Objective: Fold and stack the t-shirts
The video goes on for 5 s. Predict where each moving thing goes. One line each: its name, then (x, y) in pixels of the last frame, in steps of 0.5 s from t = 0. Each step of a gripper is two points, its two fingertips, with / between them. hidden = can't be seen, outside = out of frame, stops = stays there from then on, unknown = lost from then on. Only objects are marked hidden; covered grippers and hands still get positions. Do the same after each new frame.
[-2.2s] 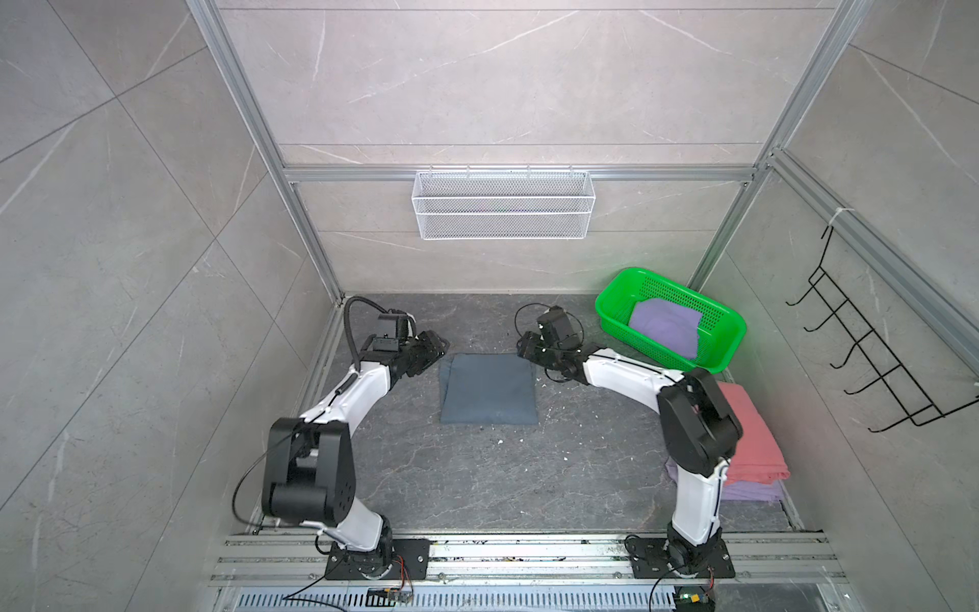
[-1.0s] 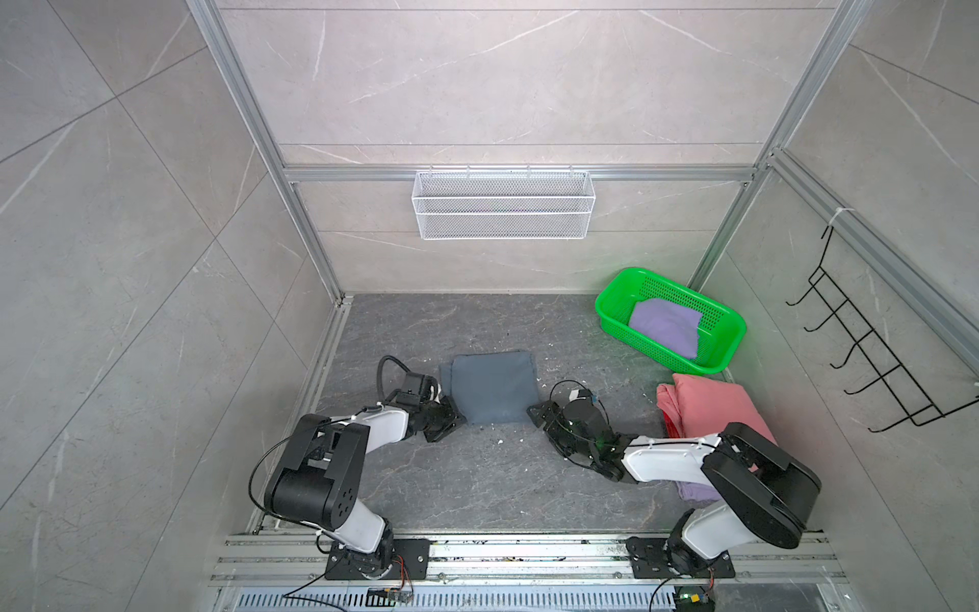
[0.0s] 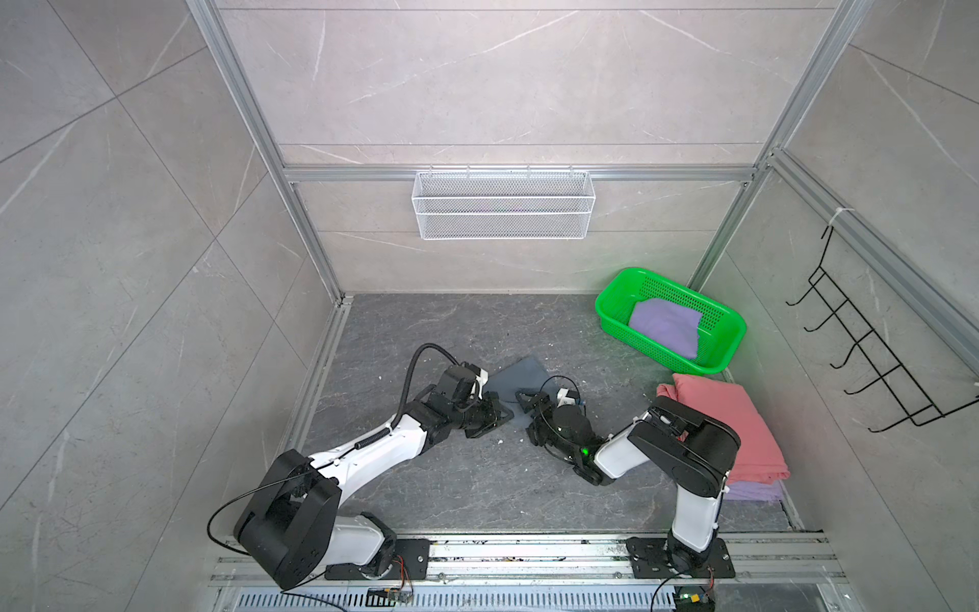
folded grey-blue t-shirt: (517, 393) (533, 409) (566, 415) (610, 395) (660, 363) (706, 366) (721, 388) (713, 403) (719, 409) (730, 431) (734, 397)
robot's left gripper: (512, 416)/(513, 416) (478, 434)/(499, 425) (498, 410)/(523, 402) (508, 405)/(533, 398) (506, 409)/(531, 402) (507, 408)/(532, 401) (510, 410)/(534, 403) stops
robot's right gripper: (517, 393)/(522, 416) (533, 417)/(535, 420) (588, 434)/(592, 436) (611, 391)/(616, 393) (667, 342)/(672, 345) (715, 340)/(720, 344) (724, 383)/(728, 387) (724, 423)/(728, 428) (729, 412)/(750, 434) (757, 406)/(778, 432) (743, 386)/(747, 391)

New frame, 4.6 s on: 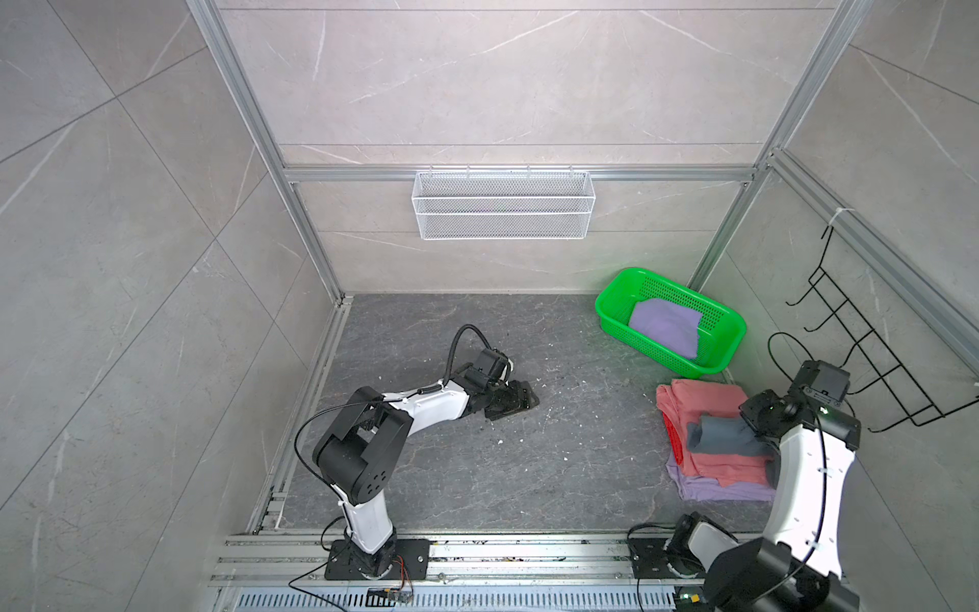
folded grey-blue t-shirt: (733, 436) (734, 383) (717, 405) (717, 407) (719, 407) (722, 412) stops
robot's left gripper: (515, 410)/(539, 402) (517, 406)/(540, 399) (518, 405)/(541, 397) (518, 405)/(541, 398) (516, 409)/(539, 401) (513, 414)/(536, 406) (513, 414)/(536, 406) (513, 409)/(536, 402) (496, 393)/(521, 386) (440, 375)/(473, 367) (370, 389)/(410, 378)
robot's right gripper: (753, 416)/(761, 425) (748, 357)/(752, 362) (714, 420)/(735, 442) (733, 420)/(762, 449) (736, 372)/(755, 398) (718, 425)/(737, 450) (726, 426)/(747, 453) (704, 387)/(719, 411) (692, 416)/(710, 440) (693, 359)/(721, 385) (615, 391)/(654, 396)

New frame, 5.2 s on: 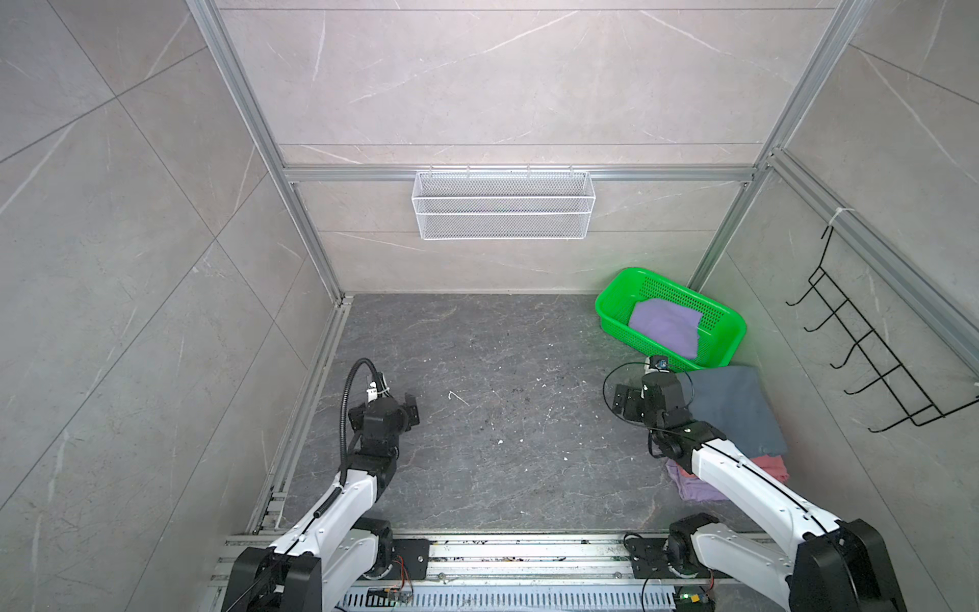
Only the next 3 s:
robot's right gripper: (618, 390)/(658, 396) (628, 380)/(669, 386) (624, 379)/(664, 383) (625, 374)/(664, 378) (620, 374)/(657, 376) stops

